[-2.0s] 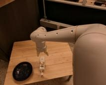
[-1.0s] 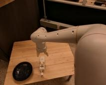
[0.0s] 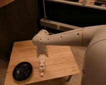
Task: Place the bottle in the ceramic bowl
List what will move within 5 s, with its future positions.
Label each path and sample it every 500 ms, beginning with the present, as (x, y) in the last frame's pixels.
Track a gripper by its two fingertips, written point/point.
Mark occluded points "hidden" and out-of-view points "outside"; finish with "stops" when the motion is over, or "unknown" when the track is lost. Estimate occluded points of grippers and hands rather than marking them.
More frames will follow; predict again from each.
robot's right gripper: (37, 56)/(47, 55) (37, 56)/(47, 55) (37, 56)/(47, 55) (37, 56)/(47, 55) (37, 56)/(47, 55) (36, 56)/(46, 54) (36, 56)/(46, 55) (36, 56)/(46, 55) (36, 56)/(46, 54) (34, 55)/(44, 53) (33, 58)/(43, 56)

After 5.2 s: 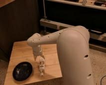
clear plastic bottle with white cap: (42, 66) (42, 66) (42, 66) (42, 66) (38, 66) (31, 65) (24, 65) (23, 68) (24, 68) (22, 69) (21, 69)
robot's right gripper: (34, 60)/(44, 58) (37, 61)/(46, 59) (37, 62)/(46, 60) (37, 63)/(46, 61) (39, 63)/(43, 62) (35, 60)/(36, 60) (23, 60)/(23, 60) (19, 65)/(24, 63) (16, 67)/(27, 61) stops

